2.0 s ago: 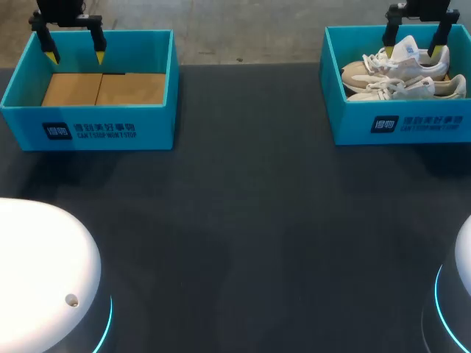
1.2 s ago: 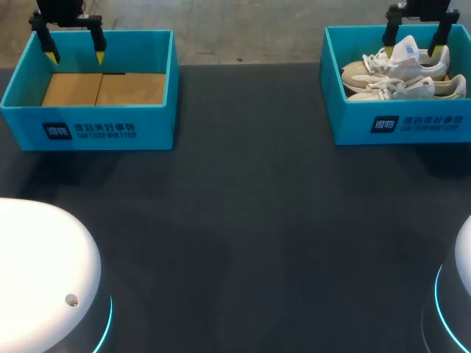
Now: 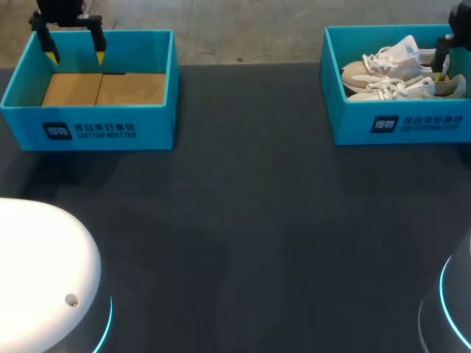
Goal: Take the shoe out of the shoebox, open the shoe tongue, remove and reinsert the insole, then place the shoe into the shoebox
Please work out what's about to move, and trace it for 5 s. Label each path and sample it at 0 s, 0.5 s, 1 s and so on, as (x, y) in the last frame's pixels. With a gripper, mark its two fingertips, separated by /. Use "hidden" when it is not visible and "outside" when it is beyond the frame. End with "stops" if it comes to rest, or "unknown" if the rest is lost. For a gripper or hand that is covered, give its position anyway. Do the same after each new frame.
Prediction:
white sneaker: (407, 101) (407, 101) (407, 101) (408, 100) (408, 92) (408, 78) (410, 53) (410, 42) (410, 41) (397, 45) (368, 58)
robot's right gripper: (438, 81)/outside (448, 85)/outside (452, 90)/(469, 89) (450, 100)/(465, 100) (459, 101)/(463, 101) (468, 82)/outside outside outside outside (466, 43)/outside (440, 53)/(445, 52)

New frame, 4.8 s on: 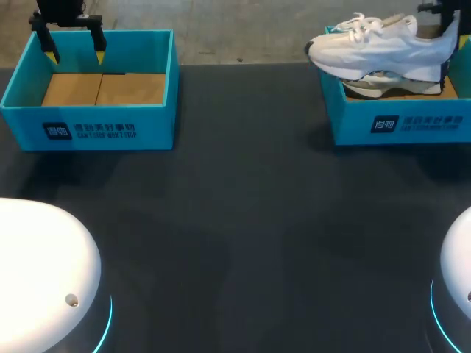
white sneaker: (383, 51) (346, 68) (298, 107) (255, 147) (233, 174) (232, 190) (234, 210) stops
robot's right gripper: (450, 49)/(456, 48) (419, 65)/(424, 64) (376, 98)/(382, 97) (333, 139)/(339, 138) (312, 166)/(317, 165) (305, 181)/(310, 180) (303, 199)/(307, 199) (303, 207)/(308, 206) (292, 203)/(315, 200) (275, 180)/(315, 166) (284, 170)/(317, 145)

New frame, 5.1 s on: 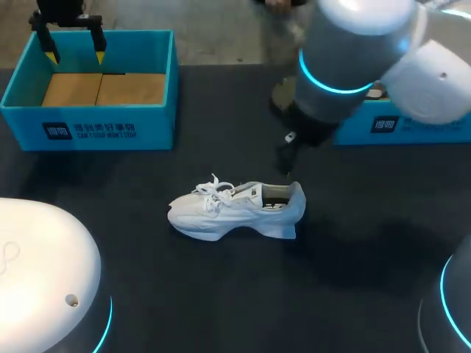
robot's right gripper: (285, 171)/(315, 145) (295, 177)/(308, 144) (306, 186)/(311, 152) (312, 190)/(315, 156) (313, 191)/(316, 157) (314, 197)/(318, 163) (310, 210)/(314, 177) (302, 216)/(306, 185) (293, 223)/(298, 192) (284, 228)/(288, 198) (283, 227)/(285, 203)

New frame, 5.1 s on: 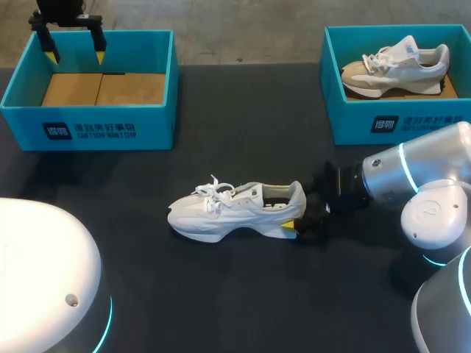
robot's left gripper: (60, 61)/(99, 61) (60, 61)/(99, 61) (60, 61)/(99, 61) (63, 61)/(101, 60) (72, 70)/(113, 69) (99, 98)/(140, 96) (130, 131)/(172, 130) (166, 153)/(206, 153) (196, 161)/(236, 165) (224, 166)/(262, 172) (230, 177)/(268, 185)

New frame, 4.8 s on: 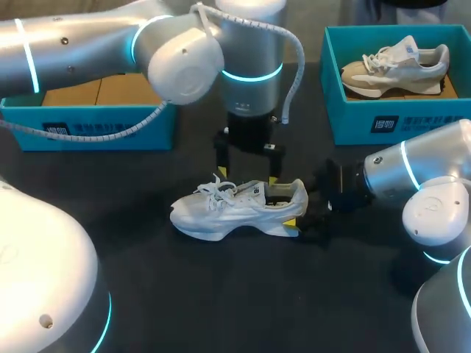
robot's left gripper: (229, 174)/(268, 181) (231, 182)/(268, 191) (227, 188)/(264, 197) (212, 189)/(251, 194) (223, 190)/(240, 191) (222, 183)/(223, 183) (197, 193)/(198, 193) (185, 204)/(199, 203) (179, 194)/(218, 193) (193, 164)/(230, 173) (210, 143)/(233, 163)

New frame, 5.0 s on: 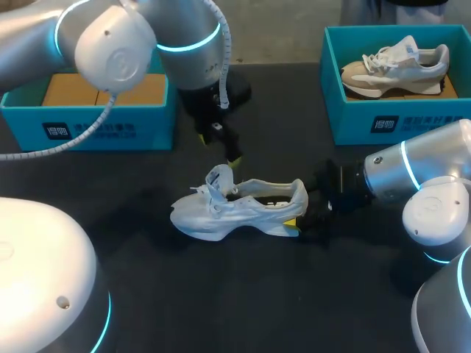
robot's left gripper: (210, 143)/(233, 163) (230, 154)/(232, 159) (231, 156)/(232, 157) (246, 168)/(246, 169) (261, 186)/(261, 186) (269, 195)/(269, 195) (266, 208)/(266, 209) (263, 216)/(263, 217) (261, 211)/(261, 221) (259, 217)/(259, 218) (258, 212)/(258, 213)

